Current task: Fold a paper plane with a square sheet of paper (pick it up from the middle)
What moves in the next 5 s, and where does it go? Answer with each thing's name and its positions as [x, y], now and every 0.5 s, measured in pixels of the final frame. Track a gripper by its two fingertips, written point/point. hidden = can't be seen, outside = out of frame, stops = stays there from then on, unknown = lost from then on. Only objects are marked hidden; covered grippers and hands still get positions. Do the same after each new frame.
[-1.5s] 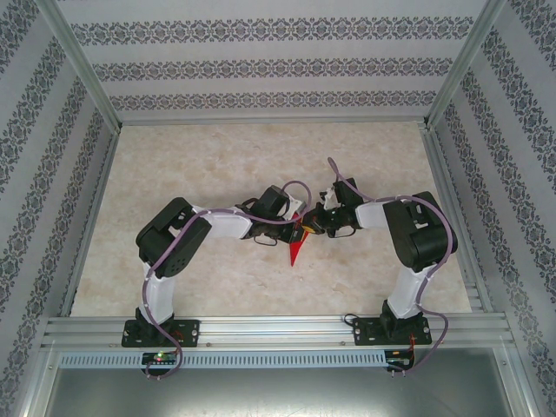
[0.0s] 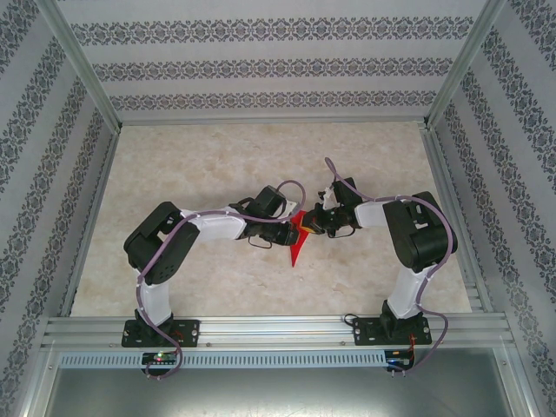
robot's left gripper: [297, 240]/[297, 240] [298, 245]/[299, 246] [290, 243]/[296, 245] [287, 255]/[295, 257] [290, 257]/[293, 258] [288, 258]/[289, 259] [287, 258]/[288, 258] [287, 258]/[288, 258] [287, 258]/[288, 258] [284, 255]/[288, 259] [284, 254]/[289, 259]

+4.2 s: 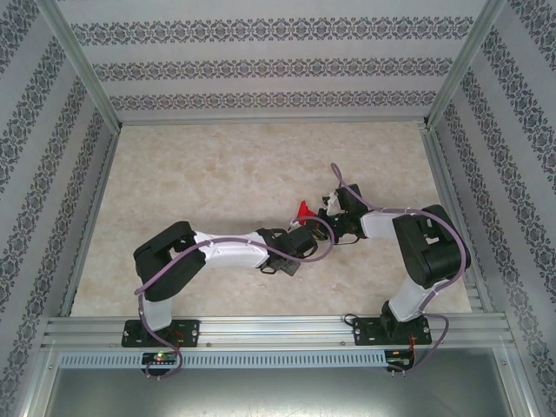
robot's left gripper: [286, 256]/[288, 258] [283, 255]/[288, 259] [284, 255]/[291, 261] [279, 246]/[287, 251] [284, 243]/[291, 245] [285, 242]/[292, 244] [286, 241]/[294, 244] [285, 242]/[291, 244] stops
robot's right gripper: [303, 231]/[303, 231] [307, 235]/[307, 235] [307, 234]/[307, 234] [305, 231]/[305, 231] [303, 230]/[303, 230] [303, 230]/[303, 230] [303, 230]/[303, 230] [303, 230]/[303, 230] [302, 224]/[307, 226] [302, 214]/[303, 215] [293, 218]/[293, 218]

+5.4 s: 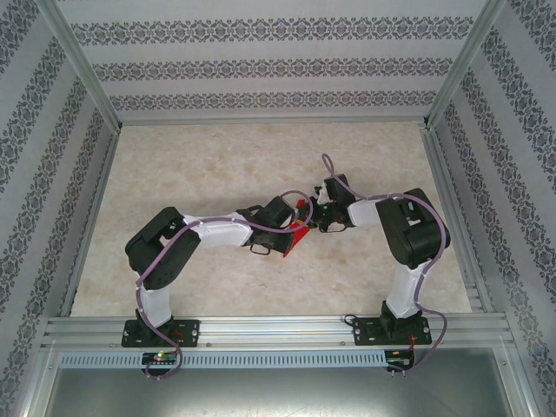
robot's left gripper: [285, 242]/[288, 244] [285, 242]/[288, 244] [285, 243]/[287, 244] [285, 243]/[287, 244] [285, 243]/[287, 244] [285, 243]/[288, 244] [286, 243]/[288, 245] [285, 247]/[288, 249] [283, 260]/[285, 261] [275, 254]/[278, 255] [292, 240]/[293, 240]
robot's right gripper: [295, 218]/[295, 218] [289, 218]/[289, 219] [287, 222]/[288, 222] [296, 203]/[297, 204] [303, 196]/[304, 196] [298, 213]/[299, 213] [290, 225]/[290, 226] stops

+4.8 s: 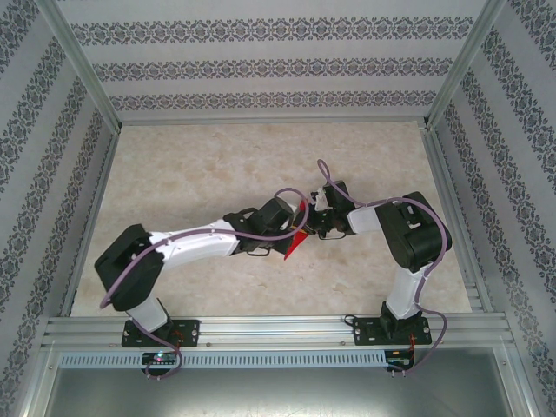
robot's left gripper: [288, 238]/[290, 238] [293, 244]/[293, 244] [293, 249]/[293, 249] [292, 261]/[293, 261] [286, 269]/[286, 269] [292, 241]/[301, 246] [292, 238]/[301, 243] [291, 238]/[293, 239] [286, 240]/[287, 241] stops
robot's right gripper: [293, 225]/[293, 225] [293, 225]/[293, 225] [293, 225]/[293, 225] [295, 225]/[295, 225] [295, 224]/[296, 224] [306, 209]/[311, 213] [322, 214]/[330, 221] [318, 224]/[326, 231] [300, 232]/[310, 239] [300, 232]/[311, 240] [295, 228]/[306, 237]

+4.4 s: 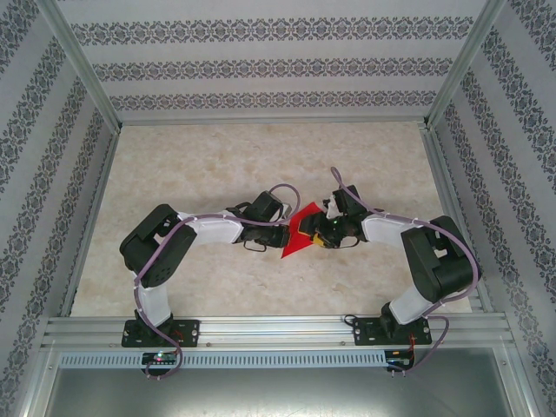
red folded paper plane: [302, 228] [302, 228] [302, 228] [302, 228] [302, 228] [301, 228] [301, 228] [300, 227] [300, 225] [292, 222] [283, 227]
robot's left gripper: [285, 240]/[287, 240] [286, 240]/[287, 241] [286, 241]/[287, 241] [286, 241]/[287, 241] [286, 241]/[287, 241] [286, 240]/[288, 240] [287, 240]/[289, 240] [288, 240]/[290, 240] [288, 238]/[289, 239] [284, 238]/[289, 238] [253, 229]/[265, 229]
robot's right gripper: [299, 231]/[310, 239] [294, 228]/[305, 237] [297, 233]/[309, 241] [298, 234]/[311, 244] [294, 233]/[307, 243] [290, 228]/[300, 238] [292, 232]/[302, 241] [292, 231]/[300, 238] [294, 236]/[298, 239] [294, 236]/[295, 236] [285, 245]/[286, 245]

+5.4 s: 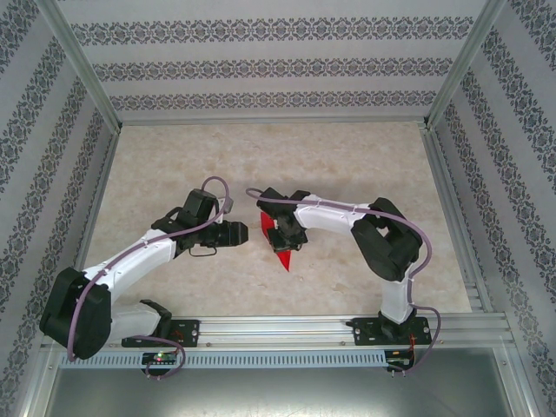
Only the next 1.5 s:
robot's left gripper: [233, 236]/[247, 236] [232, 240]/[246, 240] [211, 218]/[238, 221] [158, 211]/[189, 208]
robot's right gripper: [282, 250]/[284, 249] [279, 250]/[283, 248] [285, 225]/[299, 222] [343, 203]/[368, 202]

